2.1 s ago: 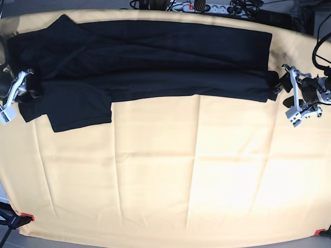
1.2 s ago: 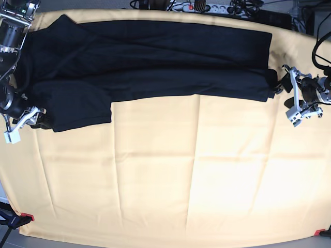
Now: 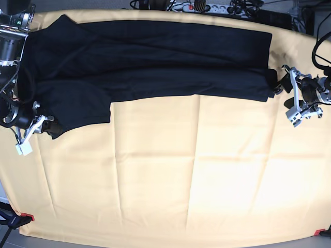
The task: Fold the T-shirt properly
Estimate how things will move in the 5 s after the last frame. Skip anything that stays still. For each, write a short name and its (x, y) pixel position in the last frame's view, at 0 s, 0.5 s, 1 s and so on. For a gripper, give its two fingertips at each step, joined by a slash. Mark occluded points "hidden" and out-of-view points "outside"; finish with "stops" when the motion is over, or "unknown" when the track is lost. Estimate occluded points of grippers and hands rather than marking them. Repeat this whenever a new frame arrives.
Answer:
robot's left gripper: (278, 102)/(267, 88) (278, 102)/(267, 88) (278, 102)/(267, 88) (278, 102)/(267, 88) (278, 102)/(267, 88) (278, 102)/(267, 88) (279, 102)/(268, 88) (276, 102)/(265, 89) (280, 124)/(268, 111) (284, 109)/(271, 103) (265, 76)/(253, 74)
robot's right gripper: (64, 131)/(63, 131) (72, 124)/(71, 125) (76, 80)/(76, 81) (78, 54)/(78, 55) (71, 38)/(70, 39) (60, 44)/(59, 45) (80, 31)/(73, 44) (67, 70)/(66, 70) (53, 70)/(53, 71) (56, 69)/(55, 70) (56, 69)/(56, 69)

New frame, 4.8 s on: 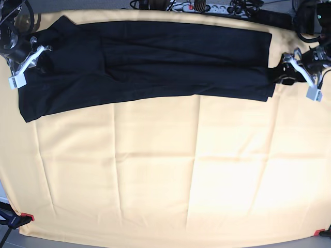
black T-shirt: (132, 64) (132, 64) (132, 64) (137, 65) (145, 66) (153, 68) (156, 69) (154, 69) (141, 68) (130, 67) (127, 67)
robot's left gripper: (275, 83)/(263, 80) (265, 77)/(253, 75) (266, 78)/(253, 76) (254, 75)/(244, 72) (249, 74)/(248, 74) (271, 86)/(270, 85) (281, 90)/(280, 89) (264, 85)/(263, 84) (241, 82)/(239, 80) (190, 79)/(189, 78) (180, 87)/(178, 86)
robot's right gripper: (56, 69)/(56, 69) (57, 69)/(56, 69) (57, 69)/(57, 69) (57, 69)/(57, 69) (58, 68)/(57, 69) (59, 68)/(59, 69) (63, 79)/(62, 79) (64, 78)/(63, 78) (68, 75)/(67, 75) stops

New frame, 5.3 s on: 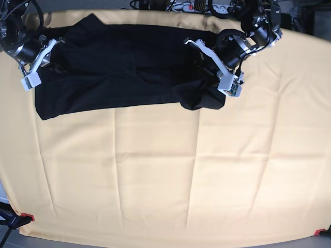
robot's left gripper: (179, 91)/(177, 90) (176, 94)/(160, 81) (198, 104)/(180, 90) (230, 88)/(212, 73) (202, 86)/(187, 71) (185, 73)/(184, 72) (176, 57)/(176, 56) (176, 60)/(168, 41) (190, 80)/(189, 79) (185, 77)/(185, 77) (184, 75)/(184, 75)
robot's right gripper: (68, 72)/(68, 72) (68, 72)/(68, 72) (68, 72)/(68, 72) (71, 73)/(70, 73) (71, 72)/(70, 73) (71, 72)/(70, 73) (71, 72)/(70, 73) (71, 72)/(70, 73) (72, 74)/(72, 74) (71, 82)/(69, 83) (34, 85)/(23, 83)

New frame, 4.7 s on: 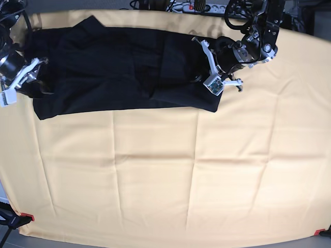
black T-shirt: (122, 70) (122, 70) (122, 70) (124, 70) (123, 69) (110, 73) (96, 77) (117, 78) (136, 74) (140, 75) (146, 72)
robot's left gripper: (185, 77)/(185, 77) (184, 75)/(184, 75) (184, 75)/(184, 75) (183, 75)/(183, 74) (190, 86)/(190, 86) (213, 99)/(213, 99) (213, 93)/(212, 92) stops
robot's right gripper: (57, 93)/(45, 97) (39, 77)/(30, 75) (53, 74)/(47, 73) (67, 74)/(66, 74) (68, 77)/(67, 78) (37, 89)/(35, 89) (37, 99)/(35, 100) (82, 90)/(81, 91) (142, 71)/(140, 73) (175, 57)/(160, 82) (132, 64)/(113, 83)

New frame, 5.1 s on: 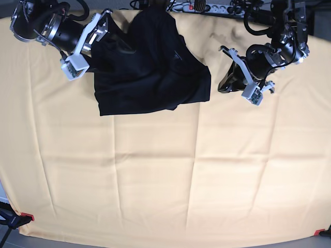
robot's left gripper: (213, 90)/(213, 90) (215, 90)/(214, 90) (212, 89)/(211, 89) (192, 54)/(191, 51) (181, 42)/(178, 25) (176, 61)/(175, 45) (172, 57)/(172, 55) (190, 64)/(190, 62) (193, 81)/(193, 71) (182, 52)/(187, 29) (170, 33)/(177, 13)
robot's right gripper: (134, 52)/(116, 71) (135, 37)/(117, 56) (127, 51)/(125, 52) (140, 53)/(124, 70) (140, 55)/(124, 72) (139, 55)/(124, 72) (139, 51)/(124, 68) stops

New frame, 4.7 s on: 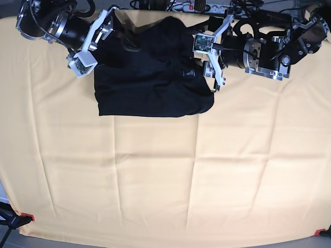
black T-shirt: (150, 74) (150, 74) (154, 71) (162, 68) (168, 78) (180, 86) (180, 84) (179, 83) (172, 85) (162, 91) (152, 100)
robot's left gripper: (178, 48)/(182, 26) (173, 37)/(179, 19) (167, 32)/(168, 29) (189, 37)/(190, 34) (198, 66)/(199, 63) (213, 71)/(214, 69) (212, 68)/(213, 65) (212, 68)/(213, 65) (212, 87)/(213, 84) (188, 116)/(188, 113) (170, 127)/(170, 124)
robot's right gripper: (139, 48)/(124, 65) (140, 47)/(124, 64) (139, 47)/(124, 64) (140, 47)/(124, 64) (140, 47)/(124, 64) (127, 82)/(108, 97) (146, 95)/(133, 105) (143, 98)/(141, 100) (135, 92)/(133, 94) (126, 71)/(123, 72) (124, 63)/(121, 64)

